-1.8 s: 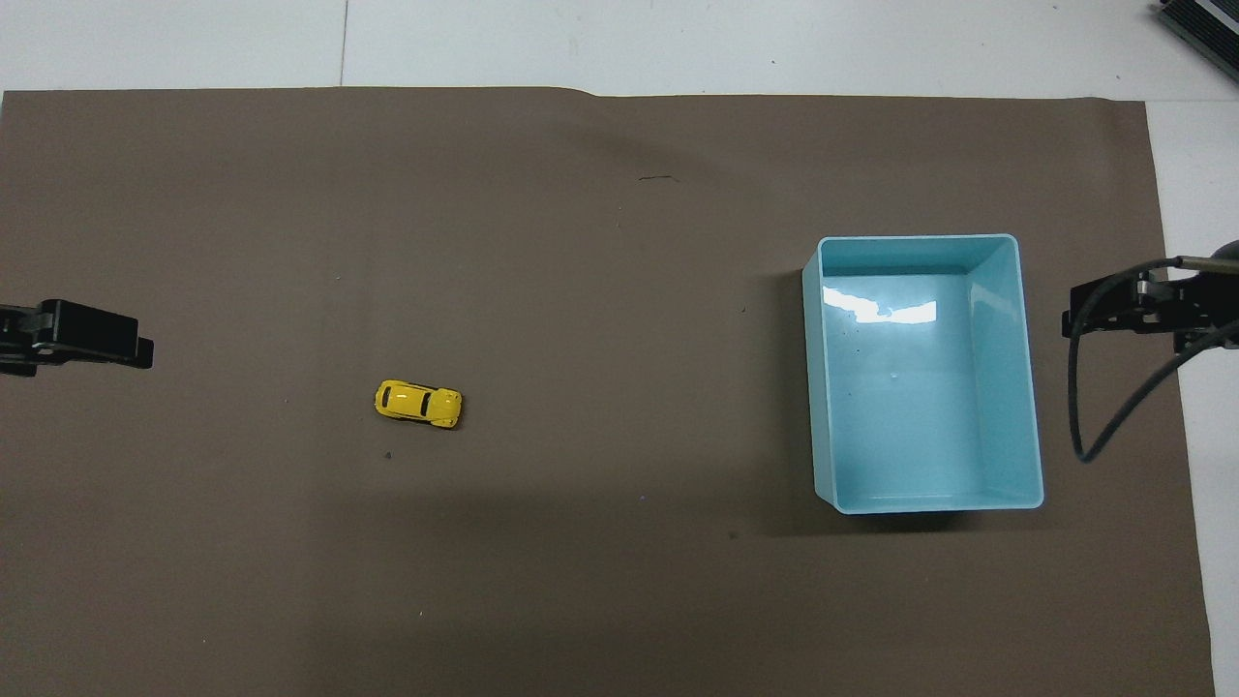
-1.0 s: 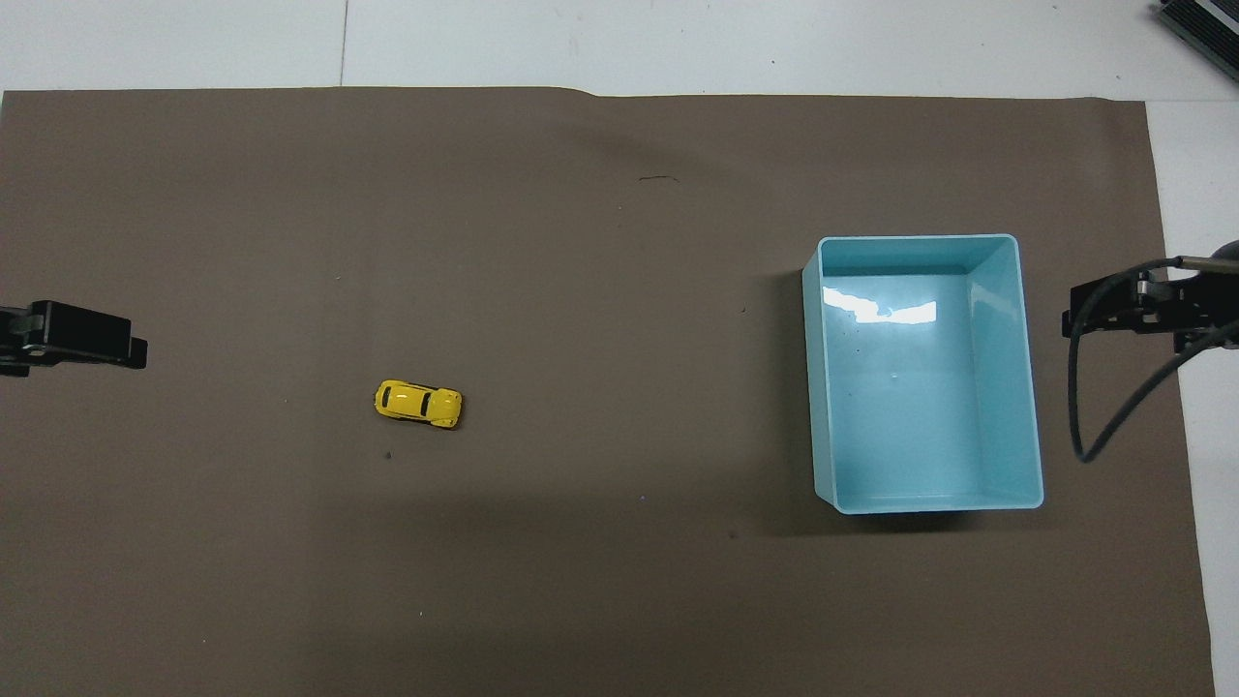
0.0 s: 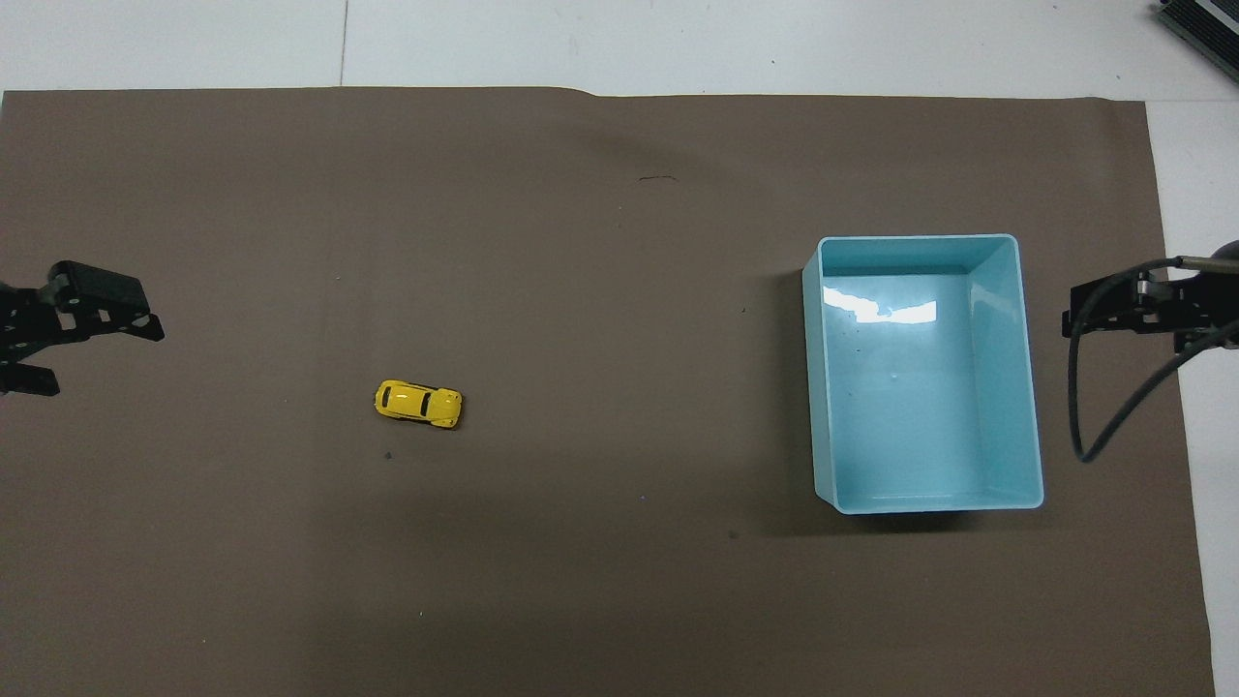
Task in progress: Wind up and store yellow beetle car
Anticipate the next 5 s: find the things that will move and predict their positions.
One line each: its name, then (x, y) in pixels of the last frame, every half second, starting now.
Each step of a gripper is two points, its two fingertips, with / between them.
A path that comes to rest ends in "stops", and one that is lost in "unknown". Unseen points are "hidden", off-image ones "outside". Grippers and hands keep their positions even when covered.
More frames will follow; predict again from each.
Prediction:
yellow beetle toy car: (418, 403) (418, 403) (418, 403) (418, 403) (418, 403) (418, 403) (424, 394) (490, 385) (534, 394) (531, 399) (496, 401)
robot's left gripper: (150, 328)/(50, 380) (187, 322)/(129, 402) (216, 315)/(203, 400) (348, 324)/(350, 397) (391, 354)/(392, 422) (393, 356)/(396, 423) (409, 375)/(410, 408) (467, 357)/(471, 390) (525, 379)/(531, 410) (512, 382)/(519, 413) (473, 382)/(481, 412)

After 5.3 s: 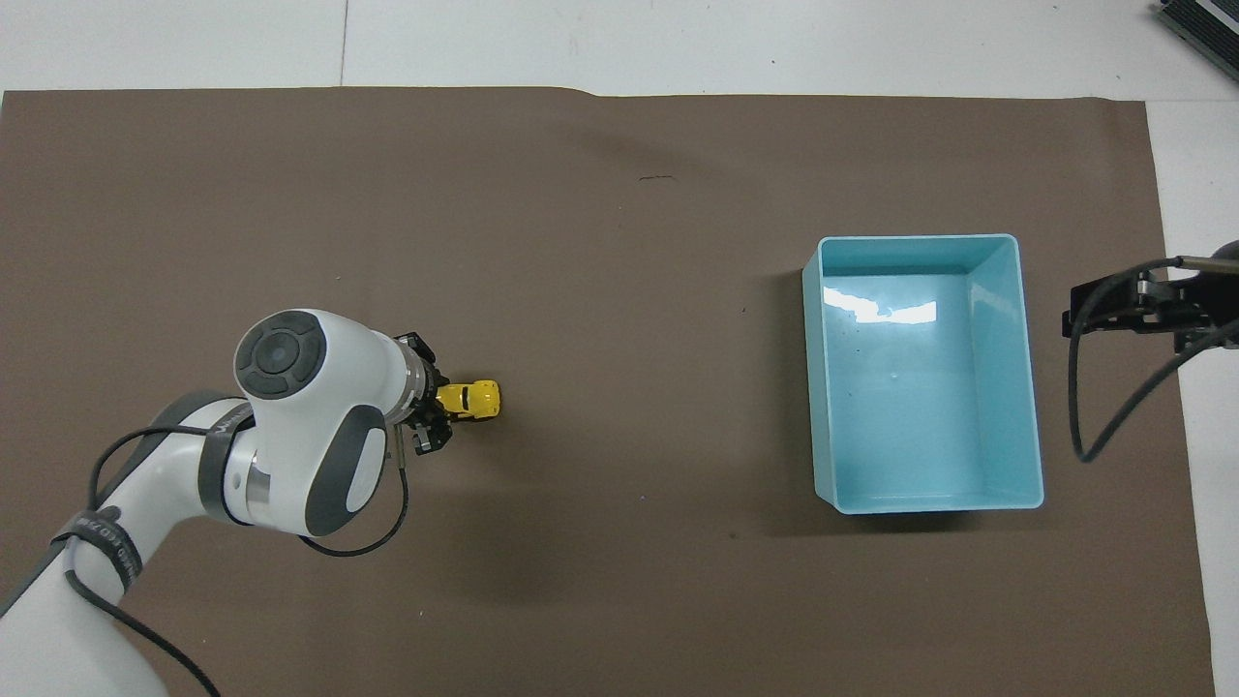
yellow beetle toy car: (457, 401) (401, 401) (433, 399) (577, 381) (689, 364) (748, 354) (765, 350) stops
robot's left gripper: (430, 383)/(437, 413) (379, 384)/(387, 415) (368, 358)/(383, 422) (342, 312)/(358, 382) (307, 263)/(315, 342) (292, 235)/(290, 321) (280, 239)/(242, 323) (263, 299)/(176, 350) (154, 389)/(44, 389) (118, 390)/(1, 381) (123, 383)/(7, 374)
robot's right gripper: (1176, 339)/(1071, 325) (1176, 339)/(1071, 325) (1176, 339)/(1071, 325) (1176, 339)/(1071, 325) (1176, 339)/(1071, 325) (1169, 339)/(1063, 326) (1100, 320)/(996, 317) (977, 308)/(882, 287) (893, 324)/(818, 273) (833, 341)/(785, 273) (782, 360)/(766, 290)

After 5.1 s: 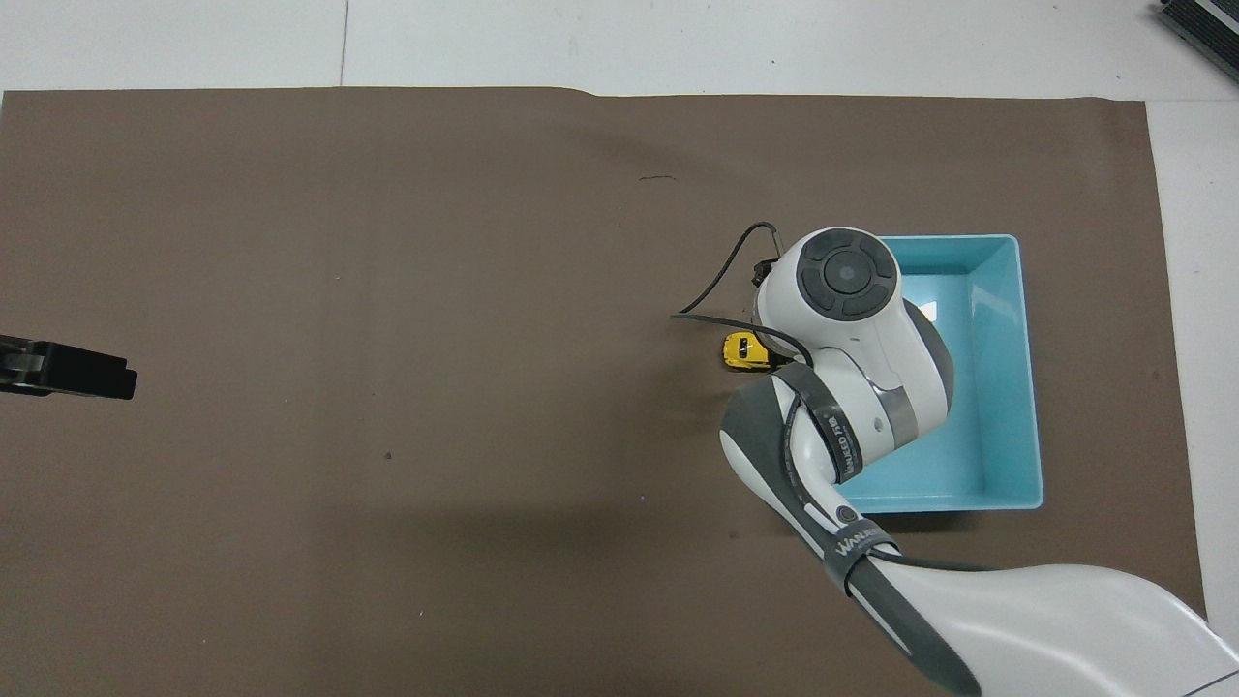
yellow beetle toy car: (765, 350) (765, 350) (757, 348) (767, 340) (825, 344) (894, 353) (930, 364) (927, 390) (904, 414) stops
robot's right gripper: (775, 369)/(763, 301) (768, 381)/(759, 319) (753, 365)/(748, 333) (783, 351)/(767, 317) (831, 361)/(802, 333) (917, 358)/(879, 345) (952, 376)/(915, 376) (934, 402)/(900, 406) (923, 412)/(883, 418) (960, 375)/(891, 385) (1051, 323)/(968, 323)

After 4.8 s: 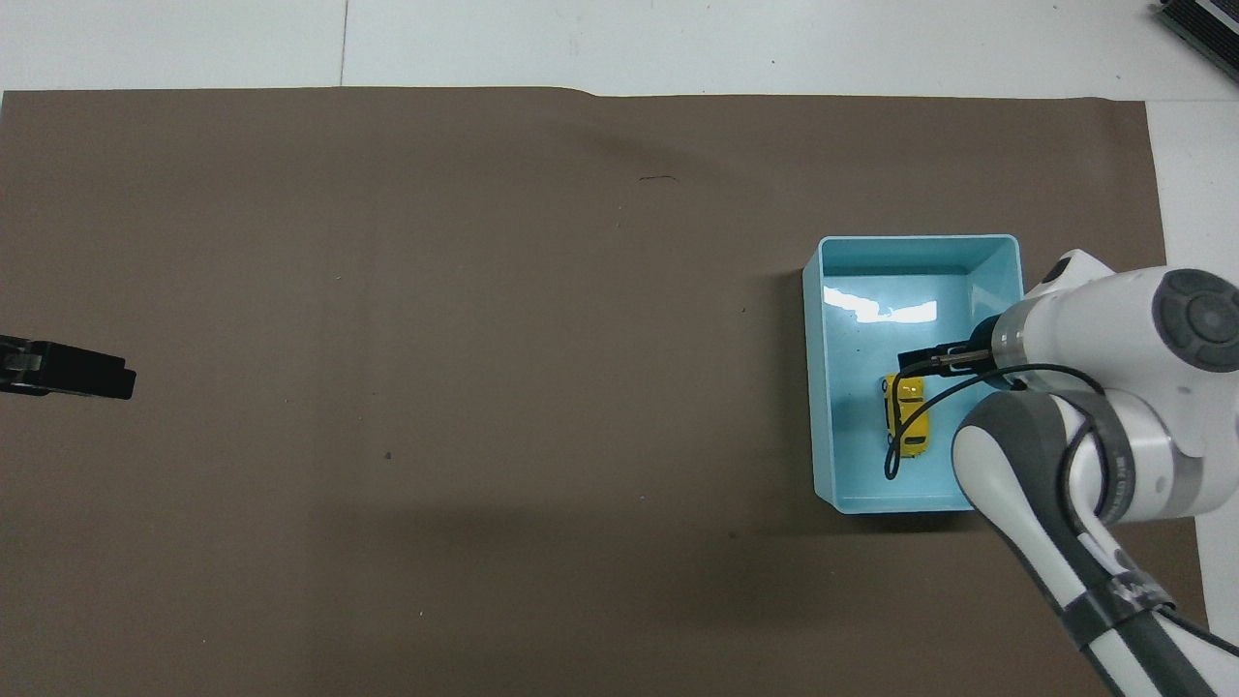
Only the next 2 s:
robot's right gripper: (1011, 338)/(933, 344) (1126, 317)/(1033, 310) (1207, 333)/(1099, 323) stops

